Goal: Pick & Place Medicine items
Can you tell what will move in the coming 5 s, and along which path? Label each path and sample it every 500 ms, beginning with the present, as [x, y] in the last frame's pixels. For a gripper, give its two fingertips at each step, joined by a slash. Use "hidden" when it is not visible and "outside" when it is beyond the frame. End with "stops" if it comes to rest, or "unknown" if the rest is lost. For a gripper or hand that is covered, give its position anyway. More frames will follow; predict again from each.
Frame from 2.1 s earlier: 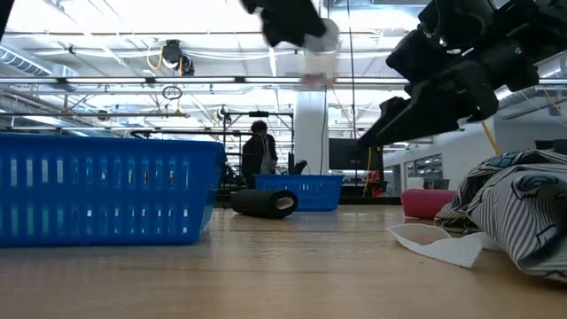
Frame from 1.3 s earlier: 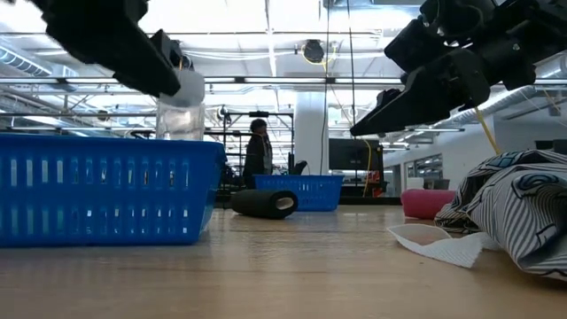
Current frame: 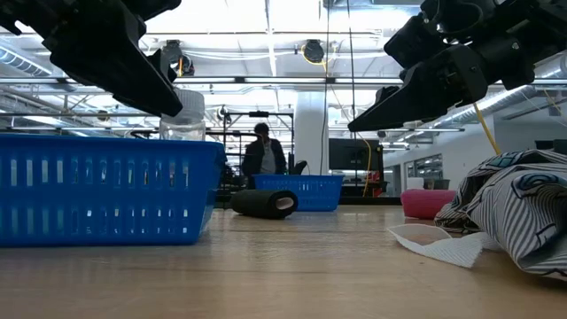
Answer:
clear bottle with white cap: [183, 133] [183, 135] [183, 136] [186, 143] [186, 149] [184, 156] [182, 162] [181, 165] [180, 171] hidden hidden
blue plastic basket: [106, 189] [106, 189] [106, 189] [106, 189] [106, 189] [106, 189] [106, 189] [106, 189] [106, 189] [109, 187] [110, 173]
robot's left gripper: [192, 120]/[180, 110] [192, 122]/[181, 111] [193, 124]/[182, 112] [194, 127]/[182, 117] [197, 131]/[186, 122] [195, 142]/[184, 133] [190, 147]/[178, 138] [189, 148]/[177, 140] [189, 157]/[176, 151] [193, 175]/[180, 169] [194, 178]/[176, 169]

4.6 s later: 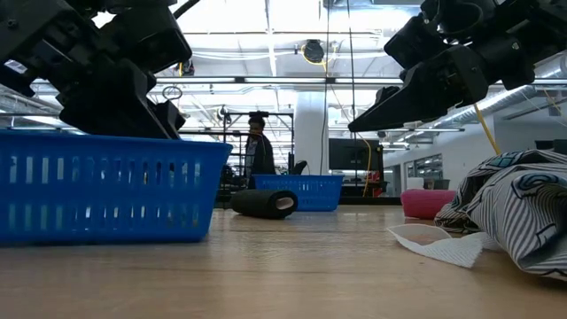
blue plastic basket: [110, 187] [110, 171] [110, 171] [110, 177] [110, 184] [110, 190] stops
robot's left gripper: [193, 175]/[180, 169] [194, 179]/[176, 169] [194, 179]/[176, 168] [198, 173]/[181, 160] [200, 171]/[183, 158] [208, 160]/[191, 145] [209, 98]/[195, 75] outside [166, 41]/[165, 23] [169, 54]/[172, 42] [172, 61]/[177, 50]
robot's right gripper: [364, 123]/[352, 127] [364, 123]/[352, 127] [364, 123]/[352, 127] [364, 123]/[352, 127] [364, 123]/[352, 127] [364, 123]/[352, 127] [364, 123]/[352, 128] [364, 123]/[352, 128] [392, 142]/[385, 144] [504, 187]/[494, 183] [509, 216]/[501, 206]

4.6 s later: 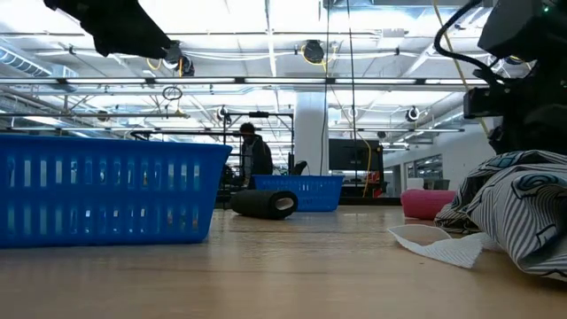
brown bandage roll: hidden hidden [452, 174] [411, 139] [370, 103] [338, 77] [333, 83] [305, 94] [292, 130] [305, 150] [309, 156]
robot's left gripper: [170, 56]/[174, 44] [173, 63]/[177, 52] [191, 59]/[197, 47] [267, 50]/[273, 29] [317, 70]/[335, 40] [318, 73]/[333, 48] [319, 63]/[320, 61] [286, 89]/[286, 88] [279, 113]/[280, 112] [295, 142]/[297, 141] [293, 146]/[298, 143]
robot's right gripper: [509, 192]/[498, 187] [507, 213]/[500, 205] [460, 177]/[458, 176] [375, 111]/[373, 110] [345, 97]/[345, 93] [344, 91]/[345, 86] [347, 88]/[350, 85] [362, 77]/[366, 77] stops

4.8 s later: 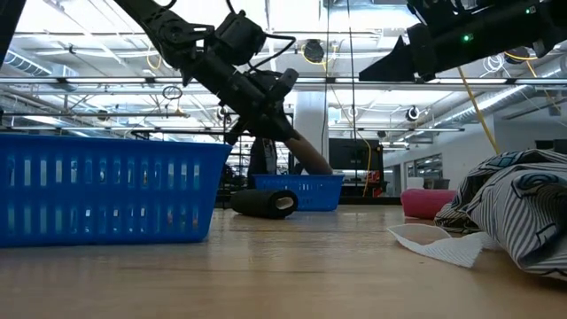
robot's left gripper: [295, 145]/[296, 144] [293, 148]/[300, 143] [291, 150]/[303, 140] [294, 137]/[307, 124] [293, 80]/[303, 63] [247, 26]/[254, 9] [205, 64]/[209, 47] [199, 75]/[203, 57] [199, 74]/[203, 56] [199, 75]/[203, 58] [198, 81]/[202, 67]
robot's right gripper: [361, 75]/[365, 75] [360, 75]/[365, 75] [360, 75]/[365, 75] [361, 77]/[365, 76] [361, 77]/[365, 77] [362, 80]/[366, 79] [362, 82]/[366, 80] [362, 82]/[366, 81] [362, 81]/[366, 81] [394, 136]/[404, 132] [413, 168]/[432, 164]

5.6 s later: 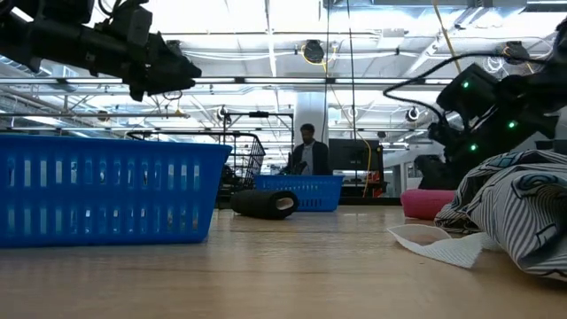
white gauze roll: [415, 192] hidden hidden hidden hidden hidden hidden hidden hidden [379, 142] [371, 107]
robot's right gripper: [418, 187]/[438, 184] [410, 196]/[430, 194] [398, 198]/[416, 195] [401, 196]/[410, 194] [399, 197]/[415, 193] [398, 191]/[416, 187] [400, 191]/[410, 189] [396, 191]/[404, 189] [389, 190]/[396, 188] [367, 139]/[374, 140] [366, 83]/[361, 91]

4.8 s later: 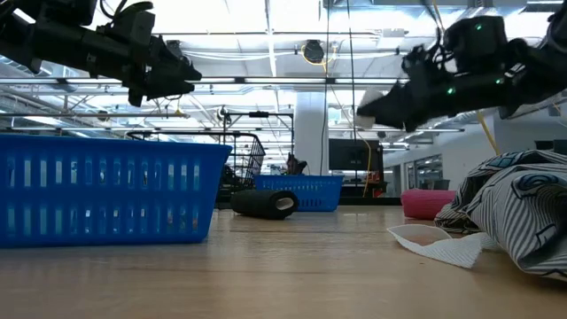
white gauze roll: [369, 109] [375, 104] [382, 99] [377, 105] [353, 126] [339, 136] [338, 133] [338, 133] [323, 148] [290, 184] [269, 206]
robot's left gripper: [198, 87]/[203, 75] [198, 87]/[204, 72] [193, 92]/[201, 75] [225, 68]/[226, 43] [283, 109]/[292, 93] [327, 118]/[337, 105] [332, 122]/[344, 108] [337, 121]/[345, 109] [328, 115]/[333, 110] [285, 23]/[285, 22] [282, 26]/[282, 26]
robot's right gripper: [358, 104]/[359, 109] [401, 64]/[387, 79] [381, 108]/[373, 116] [371, 114]/[363, 121] [343, 141]/[338, 144] [332, 148]/[326, 149] [332, 148]/[326, 148] [333, 146]/[326, 146] [331, 143]/[324, 144] [342, 129]/[335, 133] [316, 138]/[306, 140]

